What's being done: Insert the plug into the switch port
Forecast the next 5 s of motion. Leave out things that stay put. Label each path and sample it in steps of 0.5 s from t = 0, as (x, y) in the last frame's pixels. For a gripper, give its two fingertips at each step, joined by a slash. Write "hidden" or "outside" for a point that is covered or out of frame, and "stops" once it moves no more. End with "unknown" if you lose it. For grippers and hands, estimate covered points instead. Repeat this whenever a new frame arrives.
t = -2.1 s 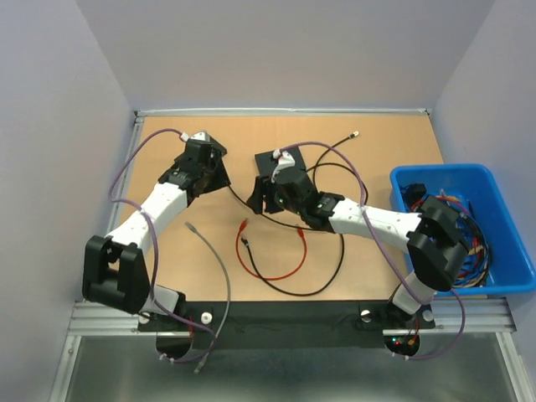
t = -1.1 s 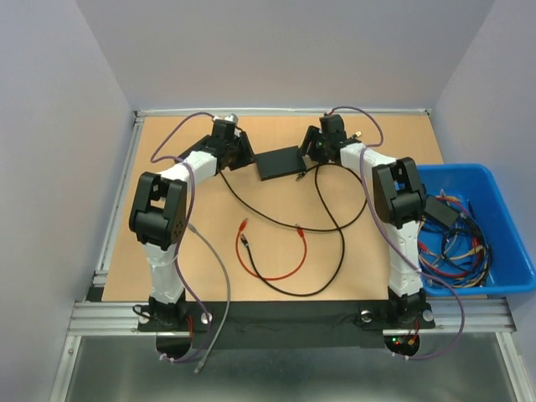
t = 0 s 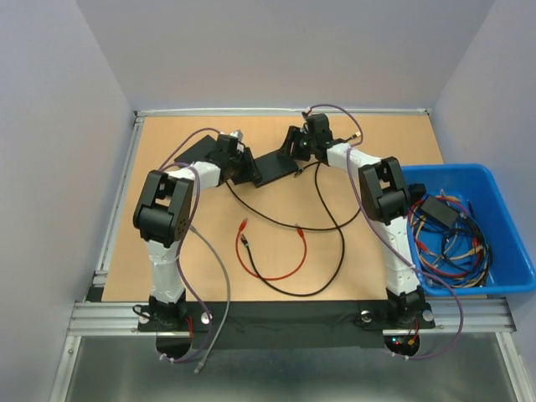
black network switch: (274, 167) (252, 186) (240, 193) stops
black ethernet cable: (297, 199) (290, 197) (277, 197) stops
robot's left gripper: (252, 179)/(262, 176) (237, 206)/(247, 202) (221, 210)/(231, 206) (214, 193)/(224, 189) (214, 184)/(225, 180) (218, 160)/(228, 157) (219, 170)/(229, 168) (218, 168)/(228, 166) (216, 170)/(226, 167) (237, 178)/(245, 178) (254, 187)/(257, 191)
robot's right gripper: (276, 155)/(286, 158) (248, 171)/(259, 171) (235, 178)/(246, 177) (242, 188)/(257, 186) (243, 181)/(260, 177) (247, 240)/(258, 234) (251, 252)/(258, 249) (243, 248)/(250, 245) (251, 247)/(252, 247) (259, 228)/(260, 227) (263, 214)/(264, 214)

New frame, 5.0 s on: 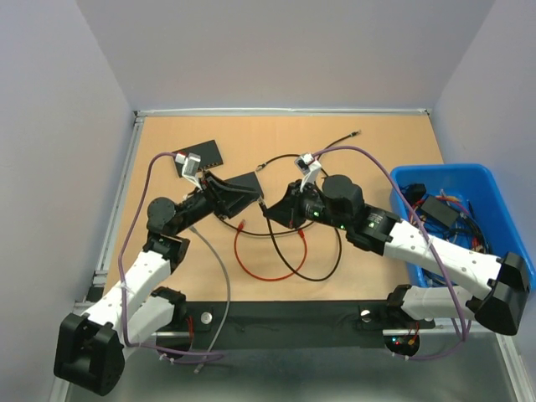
black ethernet cable: (313, 214) (309, 214) (305, 217) (303, 218) (305, 217) stops
robot's right gripper: (263, 215)/(263, 214) (260, 215)/(260, 215) (257, 216)/(257, 216) (257, 217)/(257, 216) (264, 190)/(272, 185) (256, 199)/(262, 196) (255, 203)/(262, 199) (254, 205)/(261, 201) (254, 205)/(262, 200) stops

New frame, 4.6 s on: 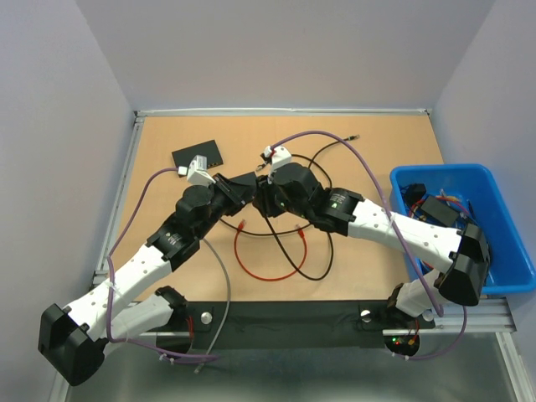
black ethernet cable: (307, 215) (307, 215) (307, 215) (307, 215) (307, 215) (314, 213) (319, 209) (319, 206) stops
robot's left gripper: (253, 187)/(255, 186) (253, 188)/(255, 187) (253, 188)/(254, 187) (253, 187)/(254, 186) (253, 187)/(255, 187) (237, 187)/(246, 181) (228, 158)/(238, 153) (217, 173)/(228, 169) (217, 182)/(226, 178) (215, 188)/(224, 184) (223, 165)/(232, 162)
robot's right gripper: (253, 202)/(260, 198) (253, 200)/(260, 197) (254, 200)/(259, 198) (254, 199)/(260, 196) (256, 198)/(259, 197) (268, 207)/(271, 206) (273, 210)/(275, 209) (269, 210)/(272, 209) (264, 204)/(266, 203) stops

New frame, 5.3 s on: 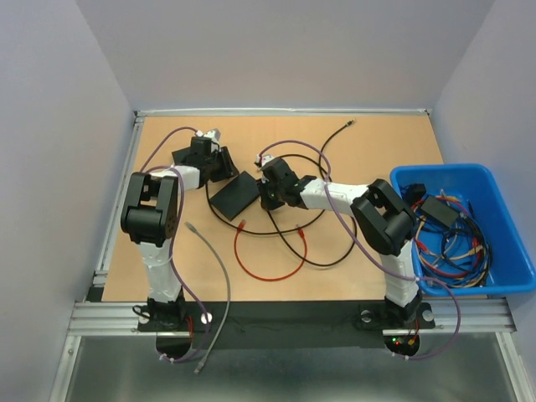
black ethernet cable: (317, 203) (317, 203) (317, 202) (315, 203) (315, 202) (315, 201) (314, 201) (314, 200) (313, 199) (316, 194) (320, 189)
robot's right gripper: (263, 206)/(265, 205) (261, 206)/(263, 205) (259, 206)/(261, 205) (256, 209)/(258, 208) (259, 206)/(261, 205) (259, 203)/(262, 202) (258, 201)/(260, 200) (256, 199)/(258, 198) (256, 198)/(257, 197) (257, 195)/(259, 194) (259, 188)/(266, 183)

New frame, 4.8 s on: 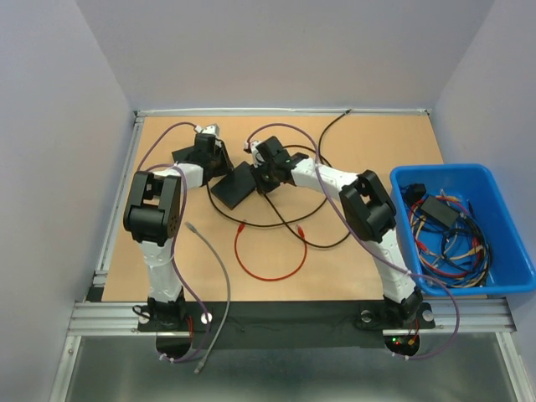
red ethernet cable: (270, 255) (270, 255) (270, 255) (270, 255) (270, 255) (266, 256) (265, 252) (273, 260) (287, 263) (288, 260) (287, 258)
robot's left gripper: (229, 170)/(234, 168) (228, 175)/(234, 174) (223, 149)/(232, 147) (199, 157)/(213, 152) (194, 176)/(209, 171) (194, 181)/(209, 175) (194, 185)/(209, 180) (197, 189)/(212, 184) (223, 217)/(235, 213) (247, 225)/(258, 223) (249, 229)/(257, 227)
robot's right gripper: (259, 190)/(262, 188) (262, 185)/(273, 178) (260, 174)/(274, 167) (226, 239)/(237, 232) (230, 245)/(239, 241) (228, 245)/(234, 243) (226, 247)/(226, 247) (246, 270)/(246, 270) (263, 268)/(263, 268) (258, 263)/(258, 263) (258, 261)/(258, 261)

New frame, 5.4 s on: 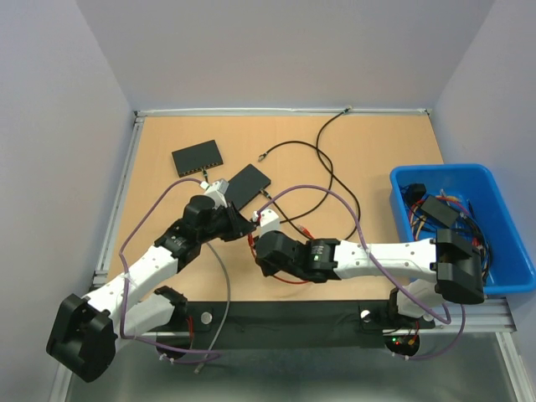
red ethernet cable: (287, 257) (287, 252) (287, 246) (288, 244) (287, 244) (287, 244) (288, 242) (294, 239) (306, 234) (308, 227) (306, 224)
robot's left gripper: (253, 227)/(255, 227) (252, 226)/(253, 225) (251, 214)/(252, 214) (252, 214)/(253, 213) (252, 214)/(253, 213) (252, 213)/(254, 212) (252, 213)/(254, 212) (252, 213)/(254, 212) (236, 189)/(244, 186) (222, 184)/(237, 180) (221, 177)/(234, 173)
robot's right gripper: (257, 259)/(257, 259) (254, 247)/(268, 240) (249, 232)/(261, 230) (246, 231)/(253, 229) (247, 229)/(254, 227) (248, 228)/(255, 227) (251, 228)/(255, 227) (251, 228)/(254, 228) (275, 217)/(278, 216) (268, 219)/(271, 218) (262, 213)/(265, 212)

